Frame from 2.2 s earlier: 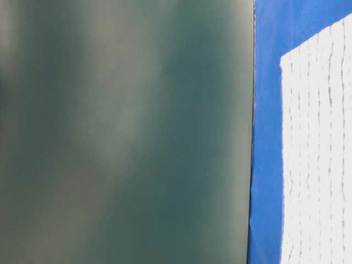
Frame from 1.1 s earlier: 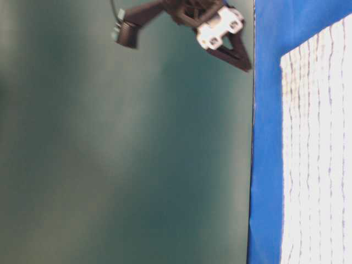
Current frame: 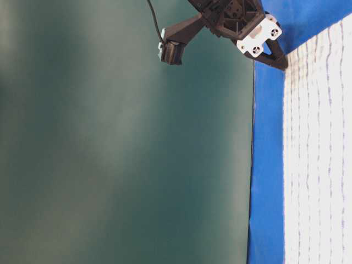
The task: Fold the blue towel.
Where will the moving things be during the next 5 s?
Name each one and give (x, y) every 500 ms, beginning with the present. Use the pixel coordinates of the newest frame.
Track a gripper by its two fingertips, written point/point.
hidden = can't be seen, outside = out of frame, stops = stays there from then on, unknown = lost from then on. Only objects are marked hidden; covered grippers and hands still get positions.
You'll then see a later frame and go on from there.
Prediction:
white towel with blue stripes: (320, 147) (312, 147) (310, 148) (318, 147) (329, 144) (336, 142) (337, 139) stops
right gripper: (287, 68)/(285, 67) (267, 64)/(266, 63) (268, 59)/(266, 58) (291, 43)/(289, 42) (318, 23)/(316, 22) (326, 15)/(328, 12) (306, 25)/(316, 17) (301, 33)/(314, 23) (318, 36)/(324, 30) (335, 38)/(334, 36) (334, 39)/(333, 37)

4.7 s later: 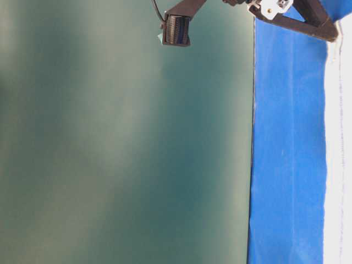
white towel with blue stripes: (338, 137) (338, 140) (318, 127) (289, 139) (290, 150) (291, 146) (296, 144) (302, 144) (308, 144) (308, 144) (315, 151)
right gripper: (336, 39)/(334, 37) (333, 39)/(332, 37) (267, 43)/(266, 42) (215, 44)/(213, 43) (210, 69)/(208, 68) (193, 101)/(191, 100) (192, 120)/(190, 119) (199, 132)/(198, 131) (207, 143)/(205, 142) (209, 144)/(207, 143) (213, 136)/(209, 137)
left gripper: outside outside outside outside outside (240, 129)/(233, 126) (256, 136)/(250, 133) (283, 147)/(276, 144) (308, 157)/(301, 155) (305, 158)/(298, 155) (312, 184)/(294, 174)

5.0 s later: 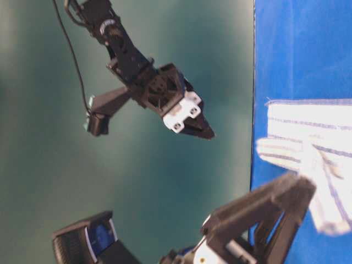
white towel with blue stripes: (315, 151) (313, 156) (313, 156) (313, 156) (313, 156) (313, 156) (313, 156) (313, 156) (307, 157) (304, 157) (313, 160)
right gripper: (213, 136)/(209, 137) (195, 93)/(192, 93) (184, 55)/(190, 50) (212, 73)/(215, 71) (240, 92)/(240, 92) (264, 107)/(263, 105) (274, 110)/(275, 106) (275, 109)/(274, 107) (257, 114)/(256, 112) (251, 111)/(251, 108) (282, 107)/(283, 105)
left gripper: (312, 184)/(294, 174) (250, 259)/(240, 241) outside outside outside (259, 175)/(257, 173) (271, 169)/(268, 167) (271, 171)/(269, 169) (260, 174)/(258, 172) (253, 177)/(250, 175) (292, 200)/(289, 197)

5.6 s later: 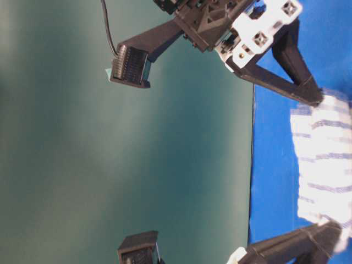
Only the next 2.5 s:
right gripper: (319, 104)/(321, 101) (329, 106)/(331, 102) (337, 108)/(340, 104) outside outside outside
left gripper: (339, 227)/(334, 223) (346, 233)/(343, 230) (351, 239)/(351, 236) outside outside outside

